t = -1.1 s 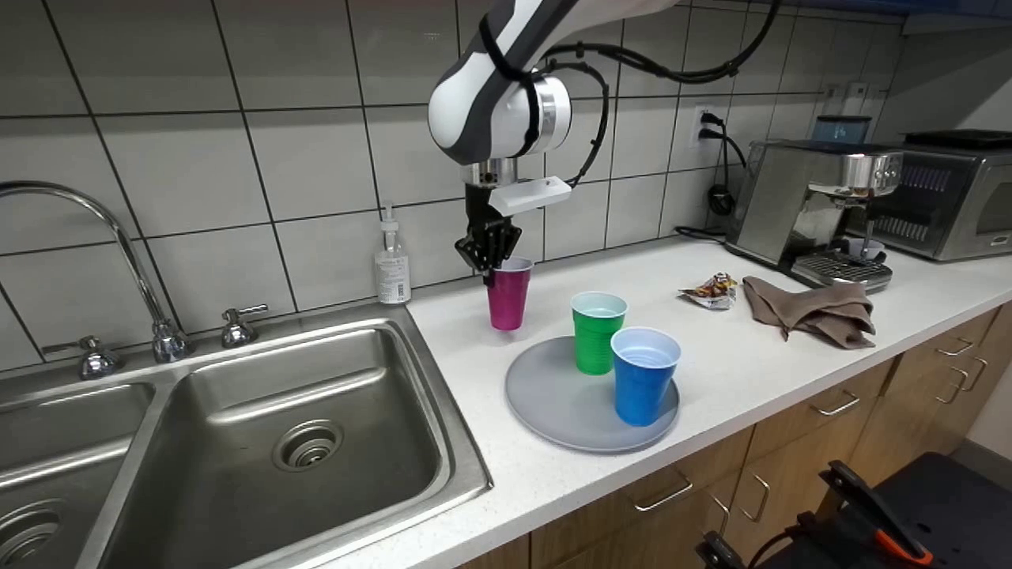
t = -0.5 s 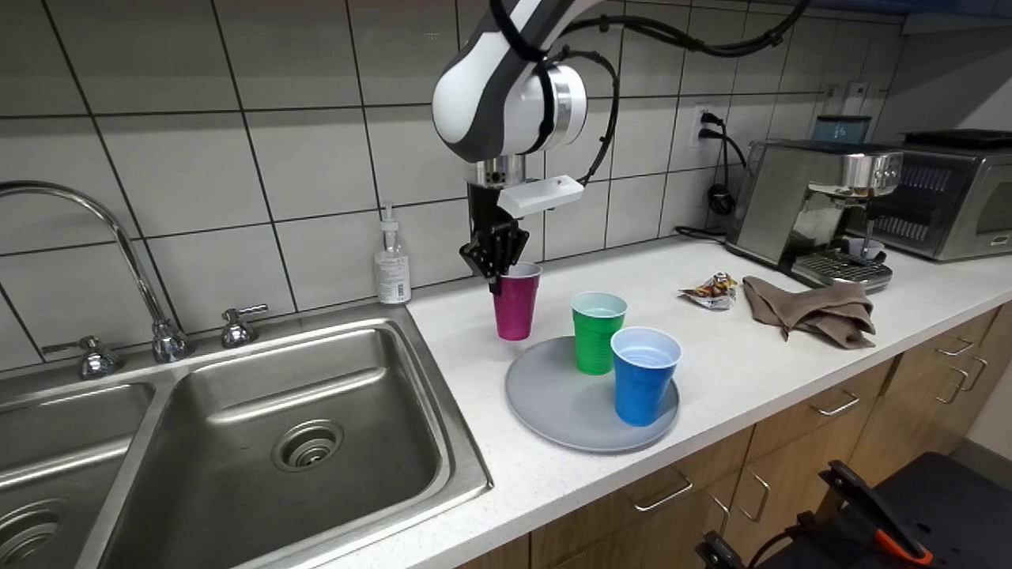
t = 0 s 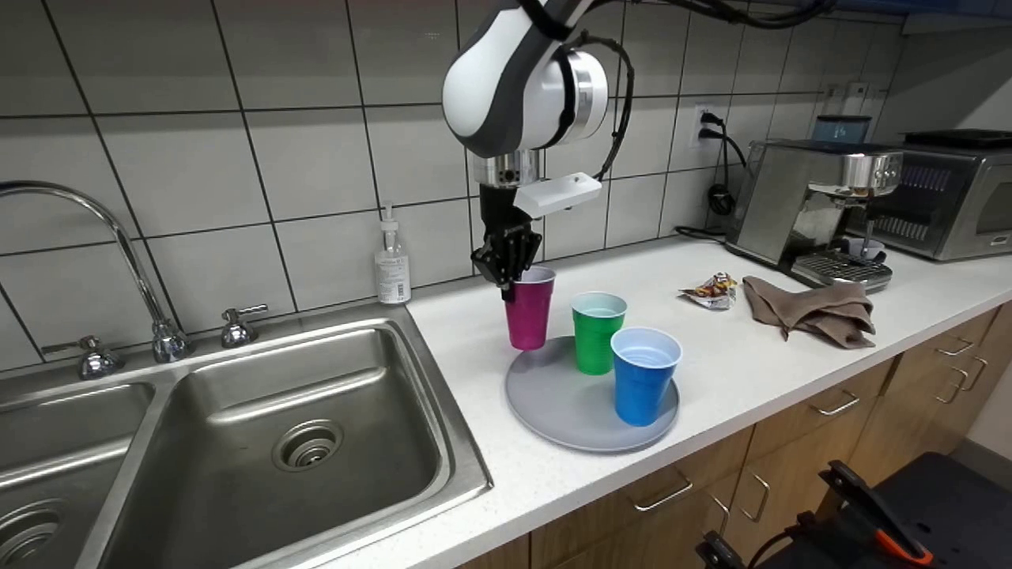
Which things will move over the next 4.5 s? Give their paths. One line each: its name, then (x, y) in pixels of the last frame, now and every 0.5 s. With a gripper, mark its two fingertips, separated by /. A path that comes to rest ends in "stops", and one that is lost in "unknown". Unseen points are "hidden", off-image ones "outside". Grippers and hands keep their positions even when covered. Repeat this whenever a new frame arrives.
magenta plastic cup: (528, 308) (540, 322) (550, 333) (557, 343) (559, 350) (562, 356) stops
gripper: (510, 299)/(509, 300) (523, 313)/(521, 314) (532, 326)/(531, 327) (540, 336)/(539, 337) (545, 344)/(544, 346) (547, 352)/(546, 353) (553, 350)/(545, 361) (556, 329)/(537, 358) (554, 300)/(533, 330) (563, 271)/(540, 299)

